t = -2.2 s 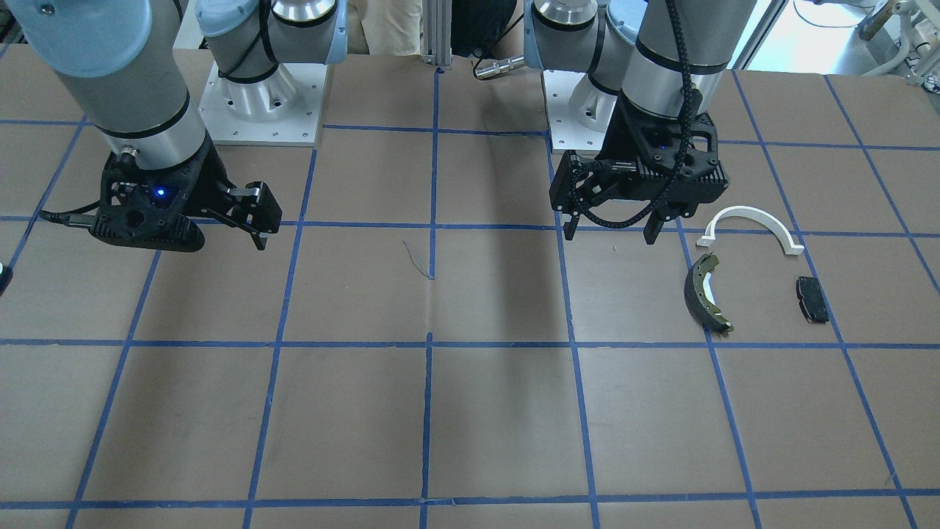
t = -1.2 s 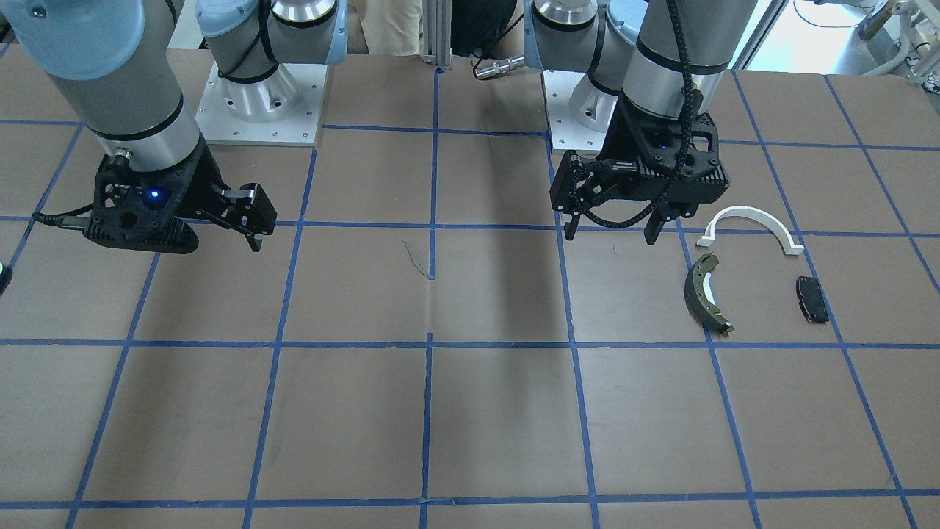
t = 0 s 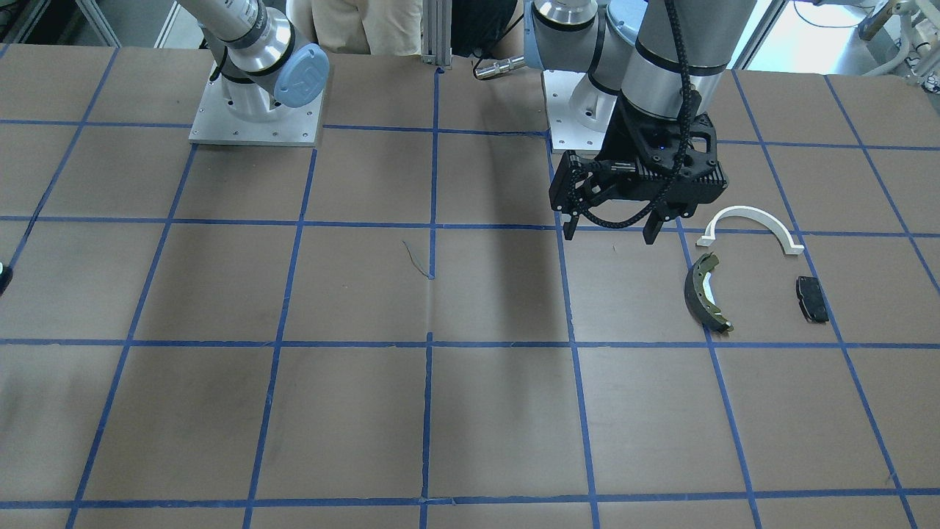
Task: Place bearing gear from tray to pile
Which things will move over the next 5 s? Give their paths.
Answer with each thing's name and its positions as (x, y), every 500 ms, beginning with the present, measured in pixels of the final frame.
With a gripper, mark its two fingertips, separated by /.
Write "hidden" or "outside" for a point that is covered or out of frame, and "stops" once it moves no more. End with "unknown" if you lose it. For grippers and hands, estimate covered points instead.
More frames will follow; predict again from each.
robot's right gripper: outside outside outside outside outside outside outside (116, 390)/(99, 391) (321, 371)/(306, 369) (455, 323)/(442, 319) (471, 318)/(438, 309)

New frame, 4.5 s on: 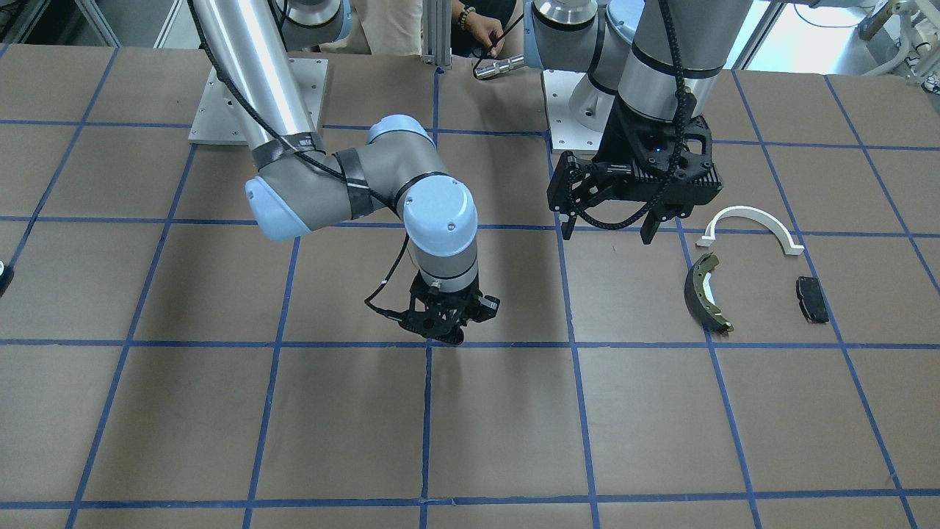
robot's right gripper: (460, 319)/(447, 316) (467, 321)/(430, 311) (269, 348)/(205, 346) (63, 320)/outside outside outside outside outside outside outside outside

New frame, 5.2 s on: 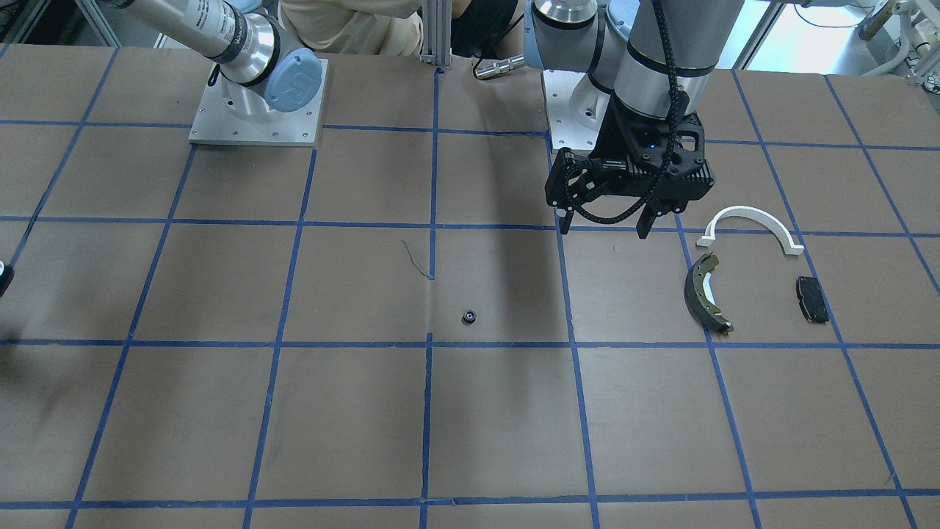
robot's right gripper: outside outside outside outside (164, 341)/(148, 347) (335, 321)/(320, 322) (425, 285)/(412, 285) (445, 276)/(432, 275) (420, 304)/(370, 304) (290, 277)/(222, 281) (248, 193)/(170, 196)

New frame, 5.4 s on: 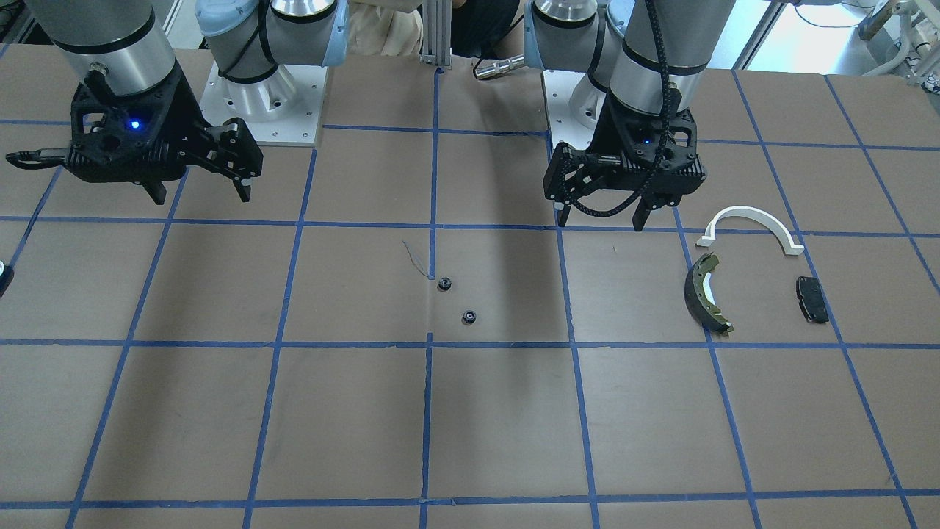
robot's left gripper: (633, 227)/(564, 222) (612, 237)/(545, 233) (538, 261)/(477, 262) (505, 279)/(450, 287) (498, 303)/(446, 314) (486, 311)/(436, 321) (484, 312)/(434, 318) (485, 315)/(435, 319) (478, 318)/(442, 321) (474, 319)/(448, 322) (468, 320)/(455, 321)

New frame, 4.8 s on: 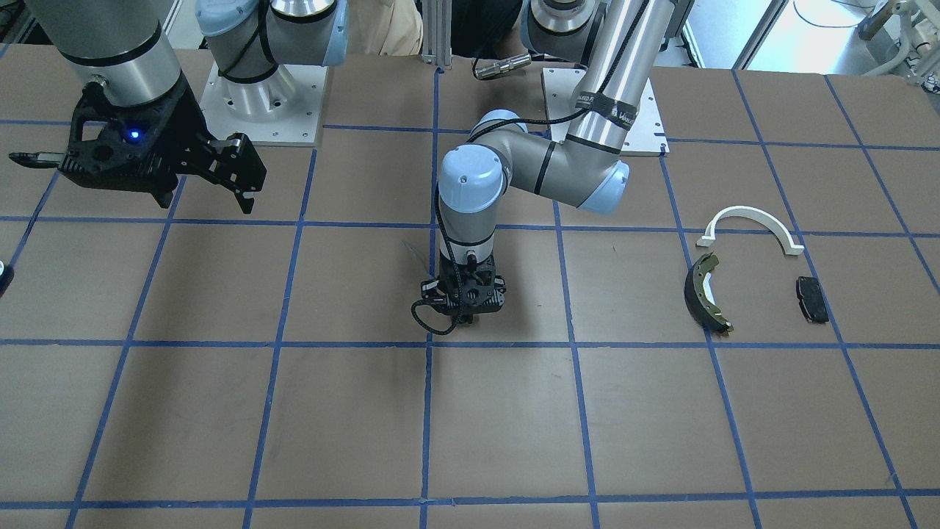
robot's left gripper: (467, 321)/(454, 322) (479, 315)/(465, 316) (544, 282)/(529, 282) (659, 247)/(643, 245) (752, 235)/(737, 231) (786, 261)/(773, 257) (772, 264)/(759, 260) (785, 264)/(755, 255) (788, 256)/(738, 242) (705, 235)/(654, 229) (578, 244)/(528, 253)

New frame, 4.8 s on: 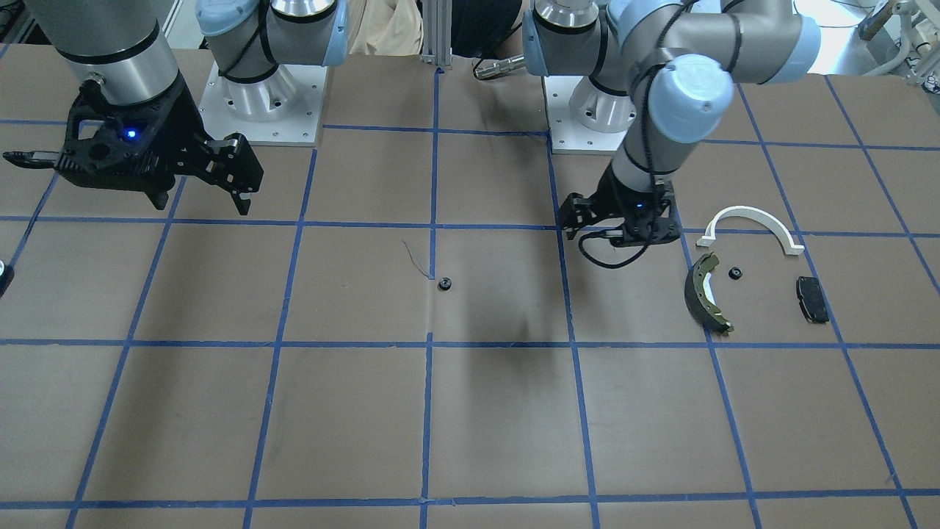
robot's left gripper: (620, 233)/(568, 238) (524, 264)/(477, 275) (485, 274)/(440, 285) (475, 281)/(434, 289) (461, 288)/(448, 290) (485, 282)/(471, 284) (606, 241)/(590, 241) (734, 233)/(719, 229) (753, 254)/(739, 250) (744, 272)/(731, 269) (769, 280)/(755, 277)

